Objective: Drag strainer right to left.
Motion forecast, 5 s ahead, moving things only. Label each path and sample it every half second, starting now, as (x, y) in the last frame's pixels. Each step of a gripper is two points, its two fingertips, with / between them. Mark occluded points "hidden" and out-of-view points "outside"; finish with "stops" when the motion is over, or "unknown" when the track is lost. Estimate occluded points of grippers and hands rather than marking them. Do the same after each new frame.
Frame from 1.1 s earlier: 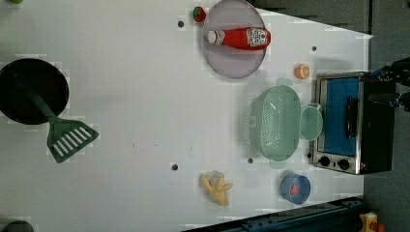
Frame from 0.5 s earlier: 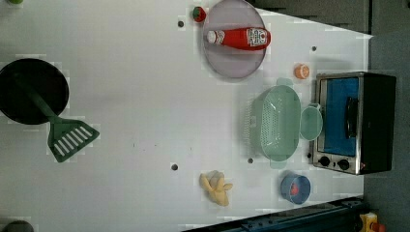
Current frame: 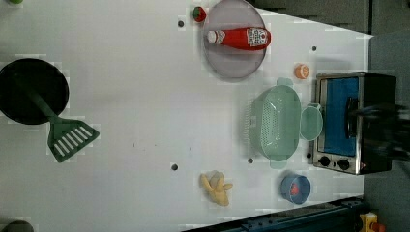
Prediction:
green plastic strainer: (276, 123) (276, 123) (276, 123) (275, 123) (266, 122) (254, 121) (241, 119) (229, 117) (214, 115) (198, 114) (177, 119)
black robot gripper: (350, 113)/(363, 141) (309, 106)/(317, 133) (271, 101)/(274, 127) (263, 115)/(262, 141) (253, 116)/(253, 142) (241, 114)/(241, 142) (226, 111)/(226, 141) (210, 109)/(211, 139) (197, 108)/(198, 140) (178, 105)/(180, 138) (155, 109)/(157, 143)

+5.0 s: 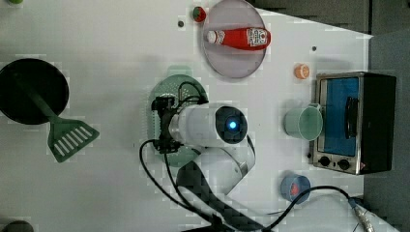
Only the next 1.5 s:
green plastic strainer: (178, 119) (168, 125) stops
black robot gripper: (156, 109)/(158, 143) (145, 114)/(147, 149) (166, 122)/(174, 159) (223, 103)/(239, 138)

